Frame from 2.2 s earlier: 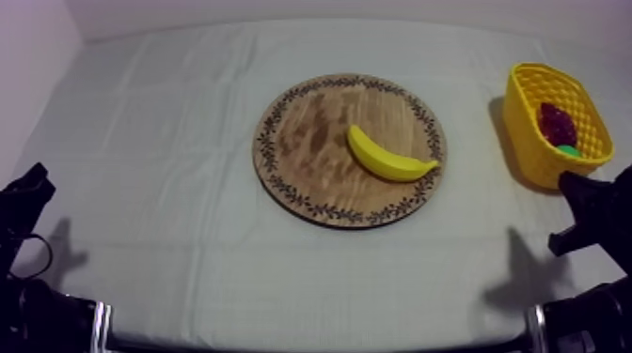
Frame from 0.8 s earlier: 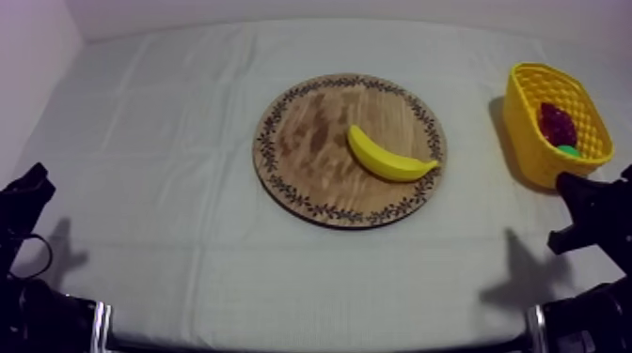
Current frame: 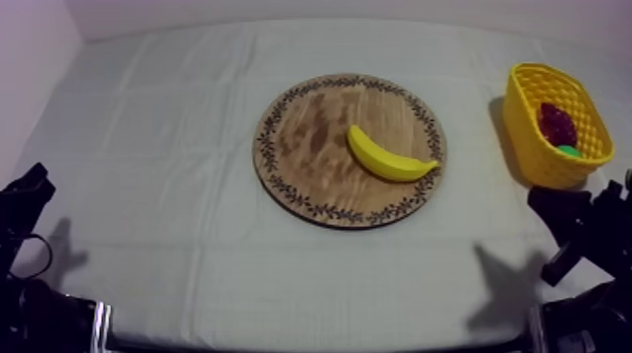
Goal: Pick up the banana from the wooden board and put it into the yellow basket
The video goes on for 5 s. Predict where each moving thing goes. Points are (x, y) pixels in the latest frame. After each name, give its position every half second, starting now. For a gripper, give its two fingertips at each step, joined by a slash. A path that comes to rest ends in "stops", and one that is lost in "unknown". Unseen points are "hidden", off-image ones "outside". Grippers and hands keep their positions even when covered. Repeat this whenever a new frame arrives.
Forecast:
yellow banana: (387, 161) (387, 161) (387, 161) (387, 161) (387, 161) (387, 161) (387, 161) (387, 161) (387, 161) (388, 154) (393, 123)
robot's right gripper: (534, 191)/(535, 191) (540, 153)/(540, 152) (517, 66)/(517, 66) (424, 52)/(426, 49) (405, 68)/(419, 51) (390, 84)/(442, 37) (390, 137)/(438, 89) (372, 181)/(414, 134) (358, 177)/(398, 134) (365, 175)/(392, 142) (368, 164)/(383, 146)

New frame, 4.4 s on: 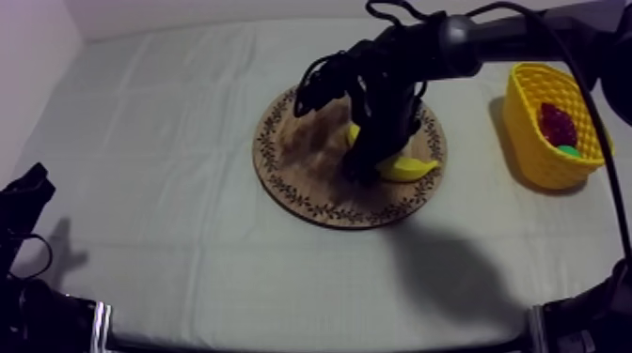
yellow banana: (387, 161) (392, 129) (398, 98) (409, 64) (451, 44) (526, 57) (587, 83) (579, 105) hidden hidden hidden
robot's right gripper: (361, 179)/(394, 139) (369, 166)/(384, 148) (373, 133)/(389, 114) (386, 51)/(405, 32) (418, 24)/(440, 11) (506, 41)/(529, 37) (573, 57)/(595, 57) (558, 94)/(581, 95) (536, 112)/(581, 115) (545, 85)/(594, 89) (583, 68)/(601, 71)

